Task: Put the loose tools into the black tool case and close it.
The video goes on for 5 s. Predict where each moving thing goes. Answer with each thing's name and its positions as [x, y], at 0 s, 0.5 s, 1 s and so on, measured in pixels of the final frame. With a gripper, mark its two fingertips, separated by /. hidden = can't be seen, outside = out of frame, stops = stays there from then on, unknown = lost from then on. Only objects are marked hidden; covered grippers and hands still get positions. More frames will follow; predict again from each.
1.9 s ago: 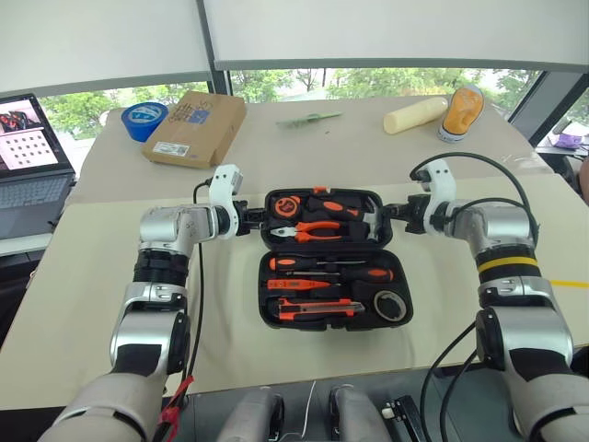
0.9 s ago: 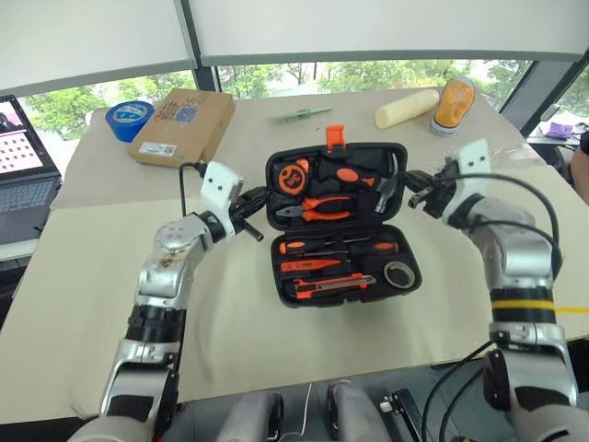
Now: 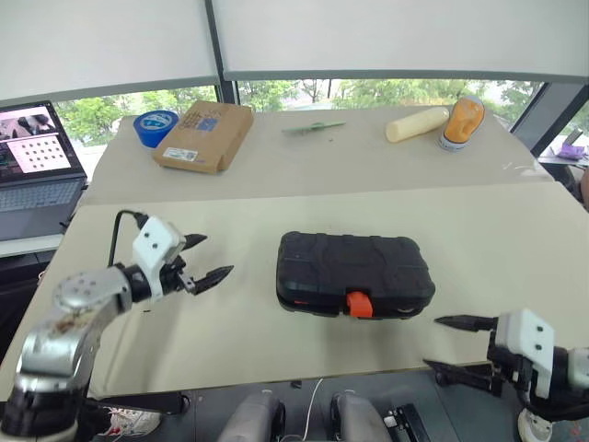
black tool case: [354, 275] [356, 275] [357, 274] [361, 274] [361, 275] [362, 276] [363, 277] [363, 277] [363, 278] [366, 279] [370, 276]
left gripper: [207, 237]/[234, 267] [282, 225]/[283, 230] [280, 257]/[280, 260] [339, 231]/[341, 236] [347, 261]/[347, 266] [352, 272]/[351, 277] [355, 269]/[354, 274] [357, 269]/[356, 274] [358, 271]/[357, 275] [363, 275]/[361, 279] [371, 279]/[368, 282]
right gripper: [433, 320]/[422, 360] [391, 341]/[391, 344] [403, 296]/[403, 301] [417, 319]/[417, 322] [414, 309]/[414, 313] [414, 305]/[414, 309] [415, 304]/[415, 307] [388, 314]/[388, 318] [384, 323]/[384, 327] [387, 321]/[387, 325] [394, 315]/[393, 318]

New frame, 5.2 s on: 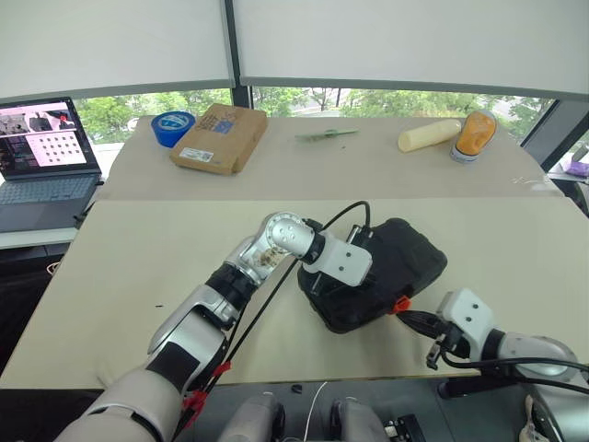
right gripper: [397, 312]/[396, 315] [405, 315]/[397, 320] [409, 309]/[391, 319] [410, 304]/[392, 315] [408, 304]/[390, 313] [413, 308]/[397, 316] [415, 313]/[404, 321] [398, 312]/[396, 316] [402, 306]/[400, 309] [406, 299]/[404, 303] [405, 293]/[403, 297]

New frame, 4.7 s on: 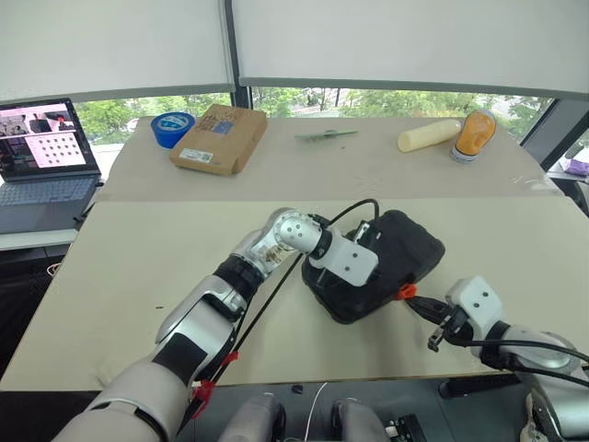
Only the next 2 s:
black tool case: [373, 267] [369, 264] [364, 262] [362, 261] [348, 258]
left gripper: [377, 277]/[375, 281] [376, 277]/[373, 281] [375, 277]/[372, 281] [373, 277]/[370, 281] [290, 251]/[287, 279]
right gripper: [406, 296]/[404, 300] [404, 291]/[402, 295] [402, 285]/[400, 289] [401, 279]/[399, 283] [450, 271]/[436, 296]

